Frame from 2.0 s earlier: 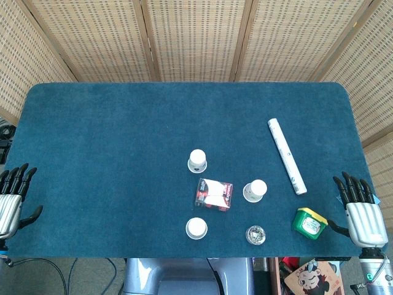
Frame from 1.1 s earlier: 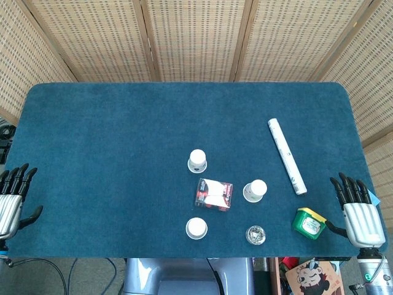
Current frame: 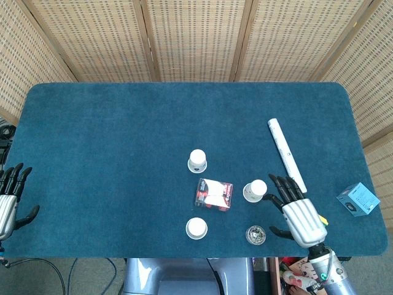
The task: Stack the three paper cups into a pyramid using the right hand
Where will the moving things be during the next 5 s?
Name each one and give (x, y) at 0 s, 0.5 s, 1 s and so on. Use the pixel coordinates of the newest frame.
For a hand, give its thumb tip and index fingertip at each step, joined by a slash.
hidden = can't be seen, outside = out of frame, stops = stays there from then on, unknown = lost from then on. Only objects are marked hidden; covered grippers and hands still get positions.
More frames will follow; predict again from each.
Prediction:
right robot hand: (270, 227)/(263, 198) (238, 242)/(227, 214) (226, 241)/(215, 213) (212, 248)/(200, 222) (207, 245)/(195, 220) (202, 244)/(190, 219) (199, 242)/(188, 216) (202, 240)/(190, 214) (204, 240)/(194, 218) (203, 240)/(194, 221) (208, 235)/(199, 215)

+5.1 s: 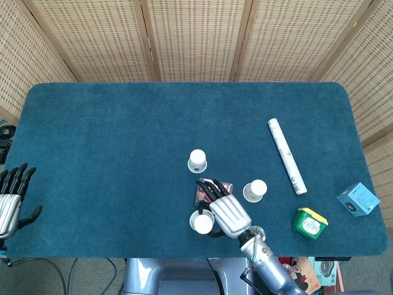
white paper cup: (202, 222) (203, 198) (209, 168) (217, 160) (223, 162) (223, 164) (220, 163) stops
left robot hand: (41, 206)/(35, 168) (41, 206)/(35, 168) (42, 204)/(37, 167) (42, 203)/(38, 166) (43, 203)/(39, 166) (44, 204)/(40, 167) (46, 204)/(43, 167) (46, 204)/(44, 167) (47, 204)/(45, 167) (52, 205)/(50, 169) (54, 206)/(52, 169)
right robot hand: (209, 234)/(200, 213) (209, 211)/(201, 190) (214, 180)/(207, 159) (220, 170)/(215, 150) (225, 171)/(222, 152) (225, 173)/(222, 153) (222, 171)/(218, 150) (224, 172)/(217, 142) (235, 175)/(228, 141) (252, 184)/(247, 152) (262, 193)/(258, 163)

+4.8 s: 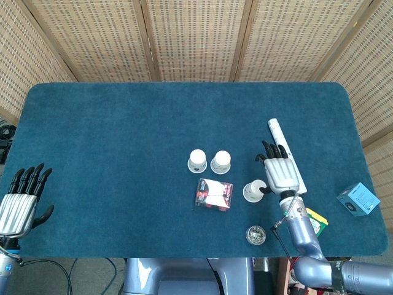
white paper cup: (255, 191) (255, 191) (255, 191) (255, 191) (254, 192) (250, 181) (232, 167) (219, 163) (213, 159) (213, 155) (214, 154)
right robot hand: (260, 189)/(256, 160) (265, 199)/(260, 168) (262, 202)/(257, 173) (258, 202)/(254, 176) (258, 201)/(255, 181) (254, 191)/(251, 171) (237, 179)/(232, 157) (222, 173)/(216, 152) (214, 168)/(208, 149) (214, 164)/(208, 144) (218, 163)/(210, 137)

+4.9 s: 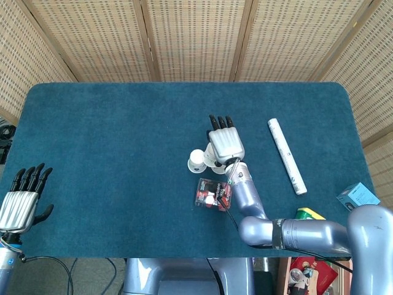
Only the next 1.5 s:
right robot hand: (216, 163)/(209, 139) (223, 162)/(215, 127) (247, 170)/(237, 127) (283, 204)/(276, 159)

